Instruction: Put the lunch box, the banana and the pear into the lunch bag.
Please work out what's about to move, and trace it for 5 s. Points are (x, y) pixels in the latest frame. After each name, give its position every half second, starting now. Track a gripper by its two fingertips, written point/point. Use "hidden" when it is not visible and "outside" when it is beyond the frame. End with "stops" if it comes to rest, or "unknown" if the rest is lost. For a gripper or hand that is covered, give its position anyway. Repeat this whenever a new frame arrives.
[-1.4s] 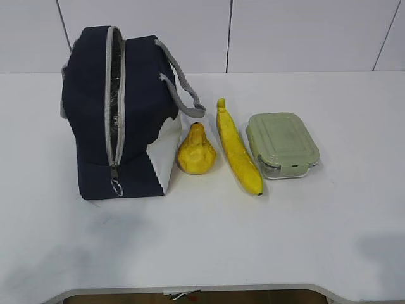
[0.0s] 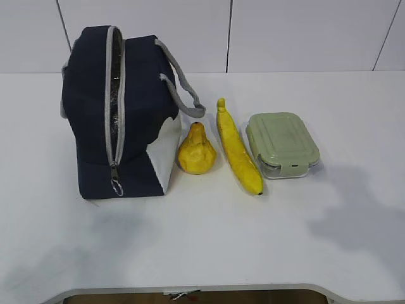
robot's right gripper: outside outside (350, 85)/(372, 88) (346, 73)/(362, 83) (335, 112)/(350, 121) (323, 120)/(344, 134) (310, 121)/(328, 135) (300, 127)/(316, 140) (294, 129)/(308, 143) (292, 129)/(306, 143) (285, 131)/(299, 144)

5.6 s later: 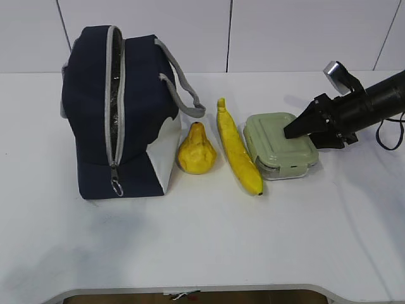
green-lidded lunch box: (280, 146) (277, 145) (278, 145) (285, 142) (287, 122) (278, 73) (236, 41) (192, 32) (152, 30) (129, 42) (115, 44)
robot's left gripper: outside outside outside outside outside outside outside (1, 52)/(20, 46) (52, 63)/(68, 55) (81, 76)/(83, 75) (82, 76)/(83, 76)
robot's right gripper: (287, 135)/(300, 146) (287, 133)/(297, 143) (287, 133)/(297, 142) (294, 128)/(305, 137) (297, 110)/(309, 122) (294, 59)/(302, 77) (250, 23)/(258, 43) (193, 2)/(204, 23) (177, 6)/(189, 27) (147, 33)/(161, 52) (140, 25)/(152, 46)

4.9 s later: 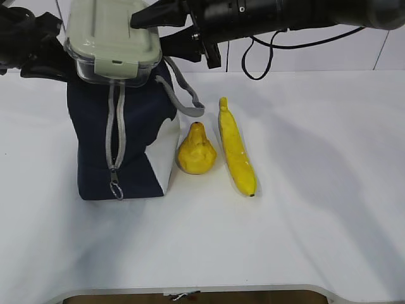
navy lunch bag: (123, 116) (126, 113) (129, 110) (128, 110) (126, 114) (126, 116) stops
green-lidded lunch box: (113, 41) (124, 55) (135, 70) (134, 92) (129, 107) (129, 111) (130, 114) (130, 117) (130, 119) (129, 122) (127, 125)
robot's left gripper: (82, 76)/(83, 75) (83, 77)/(84, 76) (91, 65)/(92, 64) (94, 63)/(95, 63) (100, 76)/(101, 75) (101, 79)/(102, 78) (101, 79)/(102, 78) (100, 80)/(101, 80) stops
robot's right gripper: (138, 23)/(150, 46) (157, 45)/(172, 60) (160, 64)/(177, 73) (135, 74)/(152, 86) (137, 95)/(152, 107) (140, 104)/(153, 116) (140, 104)/(153, 116) (141, 110)/(154, 122) (141, 111)/(154, 123) (139, 111)/(155, 125) (132, 109)/(151, 128)

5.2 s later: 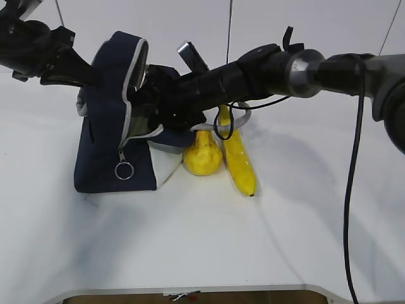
robot's right gripper: (130, 104)/(150, 122) (138, 90)/(160, 106) (153, 61)/(179, 72) (159, 45)/(185, 56) (199, 43)/(226, 44) (222, 75)/(249, 73) (236, 96)/(265, 95) (236, 126)/(264, 123) (226, 148)/(253, 147) (227, 153)/(253, 151) (225, 157)/(254, 154)

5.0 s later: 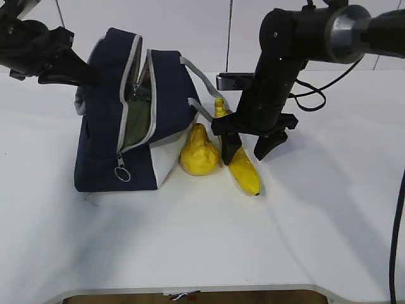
navy lunch bag: (130, 111) (130, 111) (130, 111) (130, 111) (132, 110) (140, 104) (145, 101) (145, 100) (147, 94) (149, 87) (148, 86)
green-lidded lunch box: (127, 125) (127, 125) (127, 125) (127, 125) (129, 125) (136, 126) (140, 127) (140, 126) (141, 123) (142, 120) (142, 118)
yellow banana: (234, 149) (236, 151) (238, 154) (248, 153) (251, 144) (263, 140) (273, 137) (276, 135) (274, 134) (271, 134) (267, 138)
robot's left gripper: (95, 80)/(96, 80) (94, 81)/(95, 81) (94, 81)/(95, 81) (94, 81)/(95, 81) (103, 71)/(104, 70) (112, 54)/(113, 53) (114, 54)/(115, 53) (115, 53)/(116, 52) (115, 50)/(116, 49) (114, 28)/(115, 28) (111, 24)/(111, 23)
robot's right gripper: (226, 159)/(255, 156) (230, 166)/(258, 162) (238, 169)/(262, 164) (249, 171)/(267, 166) (250, 162)/(268, 157) (261, 159)/(279, 153) (278, 152)/(295, 144) (280, 151)/(297, 142) (279, 152)/(296, 143) (273, 149)/(290, 142) (260, 150)/(279, 144)

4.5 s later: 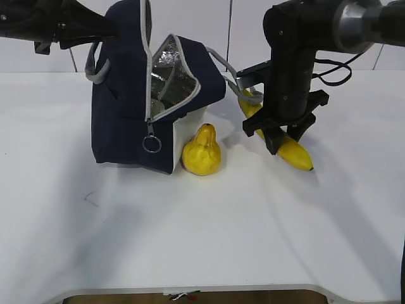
navy lunch bag: (149, 87) (148, 86) (147, 84) (147, 82) (148, 80) (148, 80) (148, 79) (146, 81) (144, 82) stops
green-lidded lunch box: (142, 120) (142, 118) (142, 116) (142, 115) (143, 113) (143, 113) stops
yellow banana: (271, 134) (268, 138) (264, 142) (260, 142) (260, 143) (259, 147) (256, 149) (251, 164) (237, 170) (240, 169) (242, 186)
robot's left gripper: (114, 30)/(115, 29) (111, 24)/(112, 23) (109, 22)/(109, 21) (108, 22)/(109, 21) (107, 16)/(108, 15) (107, 14)/(107, 13) (106, 11)/(107, 10) stops
robot's right gripper: (273, 149)/(291, 141) (260, 150)/(279, 145) (260, 150)/(278, 144) (256, 159)/(275, 155) (258, 167)/(278, 163) (253, 166)/(272, 163) (253, 170)/(272, 168) (248, 185)/(268, 183) (232, 191)/(252, 189) (234, 189)/(256, 188) (235, 210)/(257, 210)

